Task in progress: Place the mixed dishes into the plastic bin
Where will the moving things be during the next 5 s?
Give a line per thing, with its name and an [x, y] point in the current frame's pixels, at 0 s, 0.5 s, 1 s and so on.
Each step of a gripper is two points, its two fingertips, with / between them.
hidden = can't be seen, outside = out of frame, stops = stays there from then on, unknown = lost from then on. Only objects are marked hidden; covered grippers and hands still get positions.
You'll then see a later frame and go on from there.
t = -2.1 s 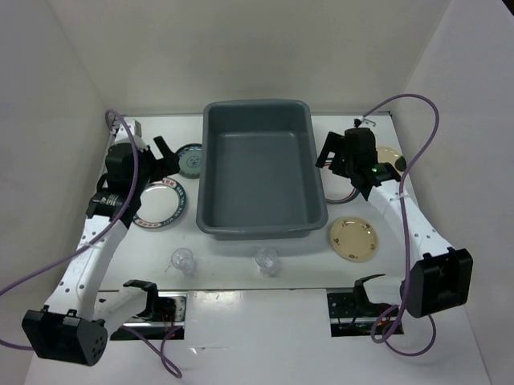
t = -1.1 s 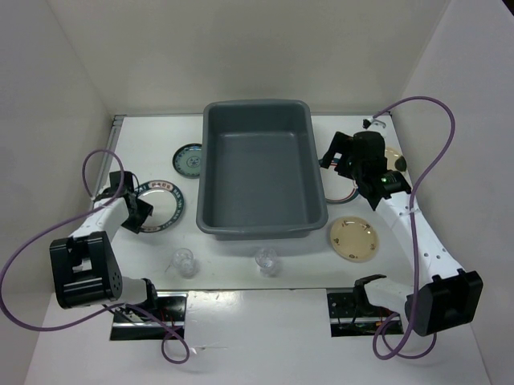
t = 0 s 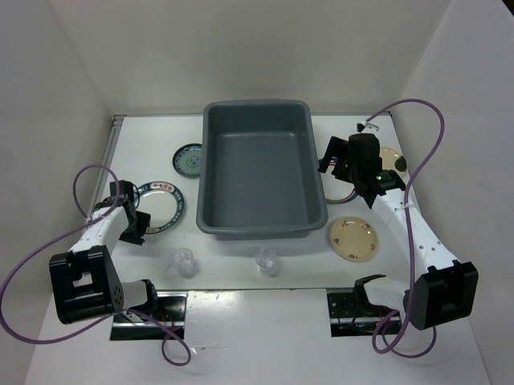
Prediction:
white plate with green lettered rim: [156, 207] [157, 205] [157, 194] [153, 188] [149, 185] [146, 178] [153, 138] [207, 98] [265, 144] [261, 159] [261, 162]
robot's left gripper: [142, 240]/[147, 228] [149, 232]/[150, 223] [146, 219]/[146, 219] [139, 207]/[139, 207] [134, 199]/[134, 199] [133, 203]/[133, 203] [124, 181]/[124, 181] [150, 110]/[150, 110] [240, 131]/[240, 131] [238, 152]/[238, 152] [234, 159]/[238, 156]

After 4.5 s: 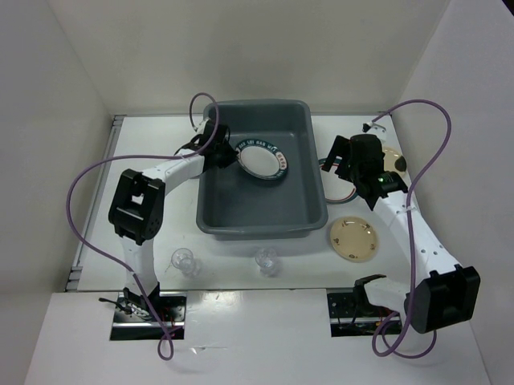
white plate with green and red rings: [333, 181] [333, 181] [333, 181] [333, 181] [333, 181] [334, 175] [345, 168] [339, 140] [290, 139] [271, 150] [264, 156]
robot's left gripper: [237, 158]/[237, 158] [233, 160]/[240, 155] [199, 109]/[207, 102] [186, 139]/[194, 131] [182, 143]/[190, 135] [180, 144]/[188, 136] [179, 144]/[187, 136] [179, 145]/[187, 137] [159, 149]/[166, 141] [157, 171]/[163, 162] [158, 172]/[164, 163]
robot's right gripper: [328, 161]/[354, 171] [327, 163]/[353, 172] [339, 164]/[362, 177] [356, 186]/[372, 200] [352, 196]/[358, 201] [356, 187]/[356, 187] [369, 173]/[369, 173] [372, 134]/[372, 134] [308, 146]/[308, 146] [295, 148]/[295, 148] [285, 147]/[285, 147]

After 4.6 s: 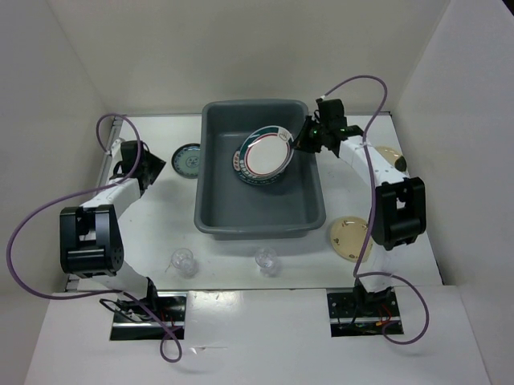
white plate with green and red rings: [267, 152] [264, 157] [261, 161] stops
small blue-green patterned plate: [192, 160] [192, 160] [192, 160] [192, 160] [192, 160] [185, 134] [179, 89] [253, 149] [253, 159] stops
robot's left gripper: [157, 170]/[163, 162] [159, 173]/[165, 164] [161, 175]/[166, 166] [166, 177]/[170, 167] [174, 169]/[176, 164] [167, 164]/[167, 164] [178, 96]/[178, 96] [233, 149]/[233, 149] [235, 156]/[239, 154] [240, 148]/[256, 142] [233, 135]/[248, 129]
robot's right gripper: [292, 146]/[292, 146] [285, 149]/[285, 149] [280, 149]/[287, 152] [274, 148]/[288, 153] [291, 118]/[309, 122] [297, 135]/[316, 139] [302, 136]/[326, 143] [359, 155]/[381, 172] [377, 167]/[393, 189] [381, 180]/[386, 199] [379, 180]/[380, 196]

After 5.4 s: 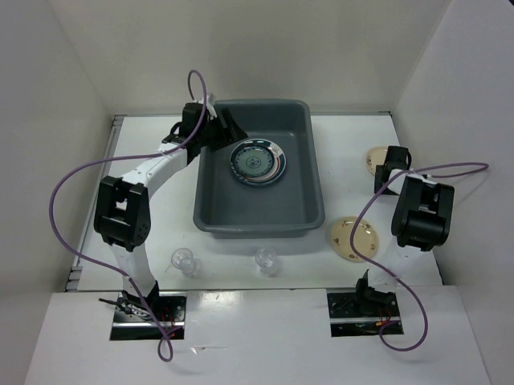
cream plate with dark patch: [385, 164] [374, 153] [355, 111] [285, 122] [251, 158] stops
beige floral plate: [353, 239] [353, 239] [353, 239] [353, 239] [353, 239] [353, 239] [353, 239] [353, 239] [357, 237] [370, 231] [363, 207]
robot's left gripper: [231, 142]/[246, 136] [229, 146]/[244, 139] [228, 147]/[243, 140] [218, 143]/[234, 137] [193, 135]/[207, 126] [193, 140]/[208, 130] [194, 143]/[208, 133] [195, 147]/[209, 137] [196, 149]/[209, 139] stops
robot's right gripper: [380, 174]/[379, 187] [374, 168]/[374, 168] [361, 127]/[361, 127] [297, 119]/[297, 119] [267, 155]/[273, 158] [294, 131]/[311, 140] [350, 174]/[364, 186] [353, 207]/[365, 215] [339, 214]/[350, 219] [352, 221]/[352, 221] [354, 180]/[354, 180]

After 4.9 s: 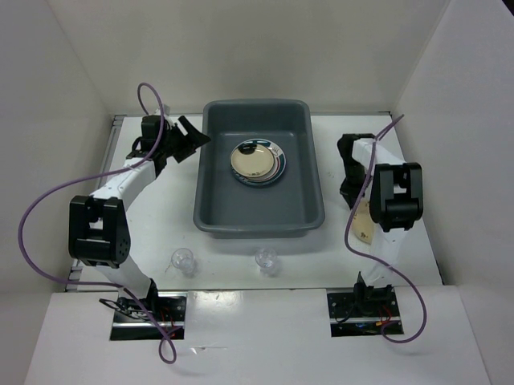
beige floral plate: [372, 223] [334, 159] [294, 151] [259, 159] stops
robot's left gripper: [196, 149]/[209, 139] [197, 152]/[210, 141] [195, 150]/[208, 139] [191, 153]/[205, 142] [190, 155]/[204, 144] [190, 155]/[204, 144] [174, 155]/[190, 143] [162, 165]/[178, 152] [163, 172]/[179, 159] [163, 177]/[179, 164] [162, 179]/[178, 165]
robot's right gripper: [354, 210]/[354, 210] [329, 142]/[329, 142] [261, 131]/[261, 131] [249, 159]/[249, 159] [240, 160]/[240, 160] [235, 162]/[242, 160] [245, 151]/[265, 147] [272, 207]/[288, 201] [268, 260]/[278, 251] [259, 264]/[267, 257] [257, 266]/[262, 260]

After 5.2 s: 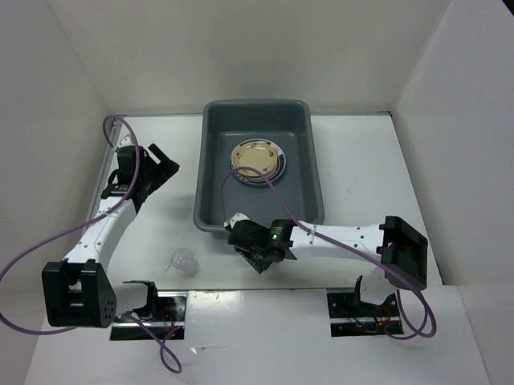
clear plastic cup: hidden hidden hidden [231, 184] hidden hidden [233, 197] stops
robot's left gripper: [161, 179]/[177, 165] [160, 179]/[176, 166] [160, 181]/[176, 167] [161, 179]/[177, 165] [161, 186]/[177, 172] [161, 186]/[177, 172] [160, 187]/[178, 173] [161, 187]/[178, 174] [157, 191]/[175, 178] [127, 186]/[146, 169] [113, 193]/[130, 174]
robot's right gripper: [256, 266]/[261, 260] [256, 264]/[256, 264] [253, 264]/[253, 264] [230, 191]/[230, 191] [231, 169]/[231, 169] [226, 192]/[226, 192] [228, 200]/[228, 200] [223, 198]/[232, 191] [205, 193]/[217, 182] [185, 256]/[193, 244] [181, 279]/[186, 268]

